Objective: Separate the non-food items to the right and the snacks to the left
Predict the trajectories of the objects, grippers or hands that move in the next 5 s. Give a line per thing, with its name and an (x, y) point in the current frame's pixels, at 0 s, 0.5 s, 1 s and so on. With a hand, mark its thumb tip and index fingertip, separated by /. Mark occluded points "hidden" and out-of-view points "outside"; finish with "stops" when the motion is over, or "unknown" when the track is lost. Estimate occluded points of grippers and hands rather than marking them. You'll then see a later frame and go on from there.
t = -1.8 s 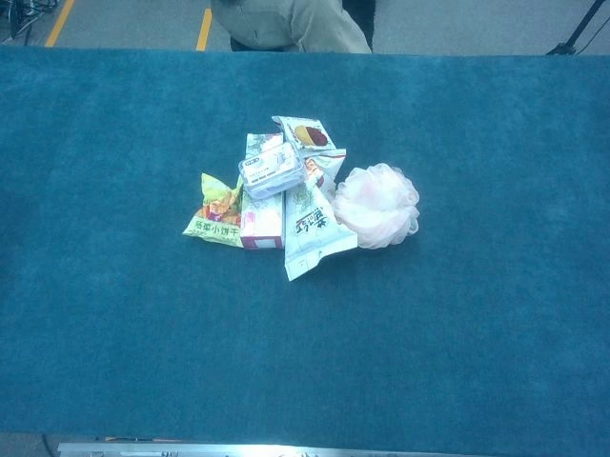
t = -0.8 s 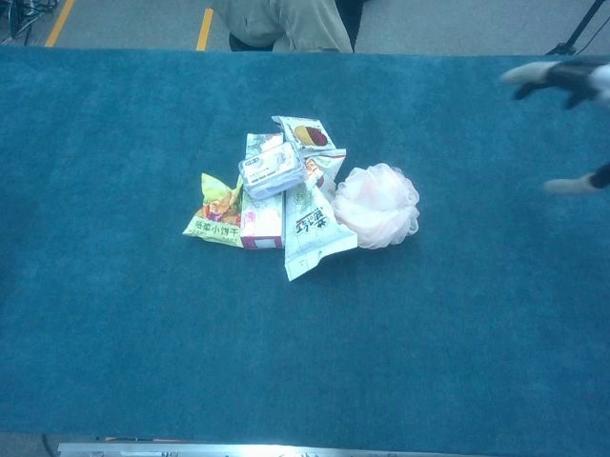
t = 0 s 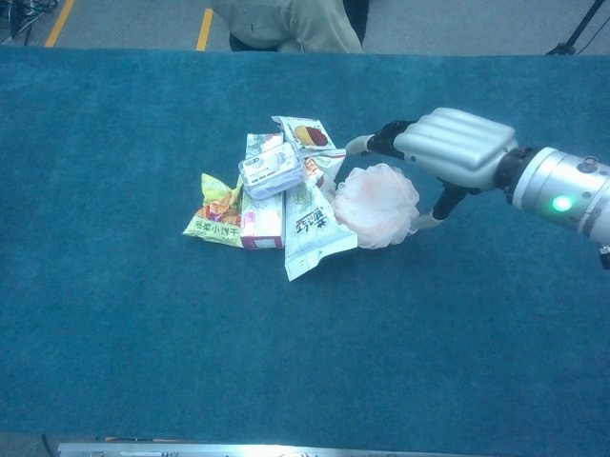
pink mesh bath sponge: (376, 206) (377, 205) (393, 207) (400, 184) (403, 167) (396, 167) stops
small clear plastic box: (272, 170) (272, 170) (272, 170) (272, 170) (272, 170) (272, 170) (272, 170) (278, 173) (312, 154) (388, 160) (437, 225)
five-fingered robot hand: (413, 226)/(347, 149) (404, 230)/(339, 169) (404, 219)/(371, 183) (413, 197)/(384, 154) (413, 180)/(383, 123) (360, 176)/(316, 104) (312, 185)/(263, 122) (297, 195)/(260, 147) (325, 179)/(298, 133) (399, 186)/(373, 138) (433, 207)/(388, 142)

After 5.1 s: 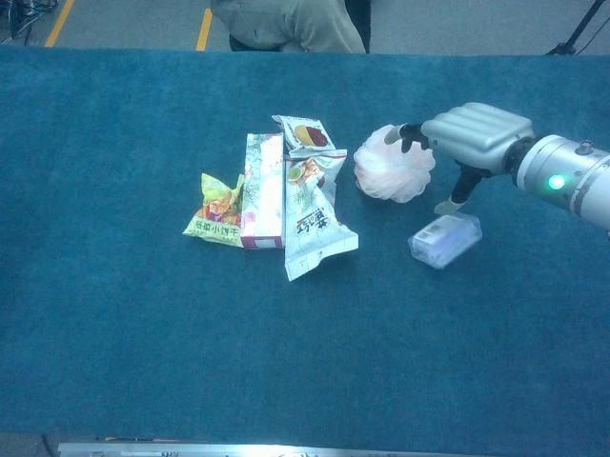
pink mesh bath sponge: (394, 164) (394, 169) (396, 166) (397, 166) (405, 167) (410, 169) (398, 169) stops
small clear plastic box: (445, 240) (452, 251) stops
long white snack bag: (315, 211) (315, 211) (317, 212) (327, 212) (338, 206) (336, 197) (291, 139) (255, 184) (273, 162) (232, 192) (200, 220)
small white pastry packet: (307, 137) (307, 137) (308, 137) (311, 135) (323, 135) (333, 136) (333, 144) stops
five-fingered robot hand: (437, 210)/(387, 141) (396, 205)/(331, 134) (356, 227)/(291, 174) (353, 221)/(305, 185) (358, 218)/(320, 183) (356, 218)/(328, 188) (314, 160)/(307, 136) (278, 204)/(268, 182) (293, 185)/(279, 160) (270, 191)/(227, 125) (275, 186)/(219, 96)

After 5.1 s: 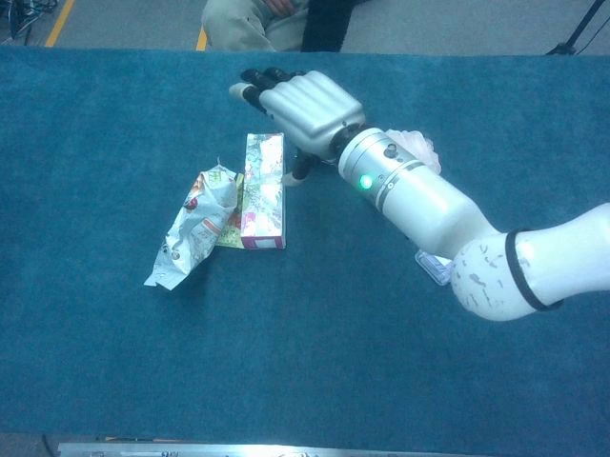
pink mesh bath sponge: (401, 169) (398, 169) (408, 172) (399, 169) (399, 170) (434, 189) (429, 172) stops
five-fingered robot hand: (284, 182)/(231, 91) (362, 150)/(326, 70) (396, 153)/(359, 82) (432, 147)/(397, 69) (414, 198)/(357, 133) (464, 210)/(406, 151) (459, 162)/(418, 97) (376, 142)/(346, 76) (349, 154)/(320, 89) (340, 169)/(315, 109) (340, 175)/(318, 121)

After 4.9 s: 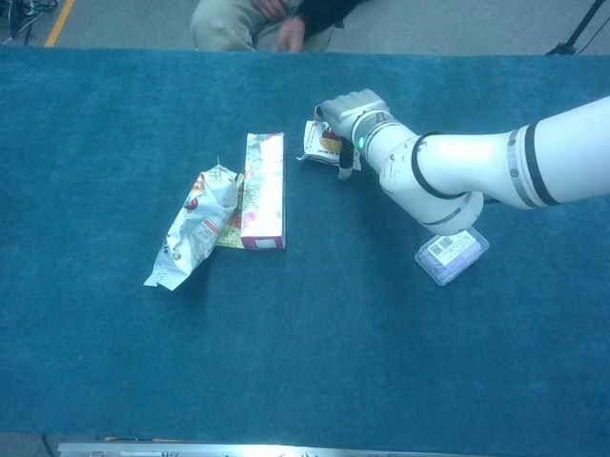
long white snack bag: (196, 225) (196, 225) (196, 225) (190, 233) (184, 242) (182, 248) stops
small white pastry packet: (332, 145) (326, 147) (268, 125) (227, 145) (208, 156) (210, 157) (210, 157) (210, 157) (211, 157) (217, 159) (217, 159)
long pink and white carton: (263, 191) (263, 191) (263, 191) (263, 191) (263, 191) (263, 191) (263, 191) (263, 191) (268, 191) (298, 187) (335, 186)
five-fingered robot hand: (342, 177)/(318, 121) (334, 169)/(317, 122) (271, 150)/(258, 94) (235, 164)/(219, 102) (219, 166)/(197, 92) (255, 167)/(215, 87) (290, 208)/(230, 138) (276, 228)/(212, 165) (272, 233)/(211, 172) (310, 227)/(252, 165) (361, 222)/(300, 156)

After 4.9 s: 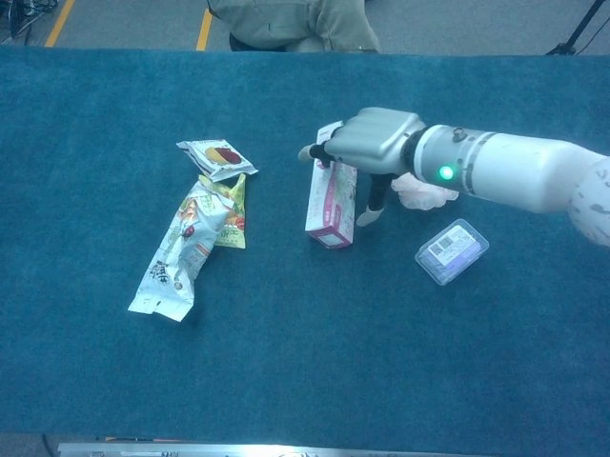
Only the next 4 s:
pink mesh bath sponge: (426, 171) (426, 171) (426, 171) (425, 172) (431, 176) (459, 184) (486, 188) stops
long pink and white carton: (333, 186) (344, 188) (350, 189) (351, 189) (363, 196) (391, 206) (413, 207) stops
five-fingered robot hand: (359, 223)/(300, 157) (366, 217)/(300, 153) (373, 214)/(301, 156) (378, 215)/(307, 165) (385, 216)/(330, 176) (414, 218)/(370, 189) (438, 211)/(391, 174) (461, 173)/(419, 114) (492, 142)/(459, 67)

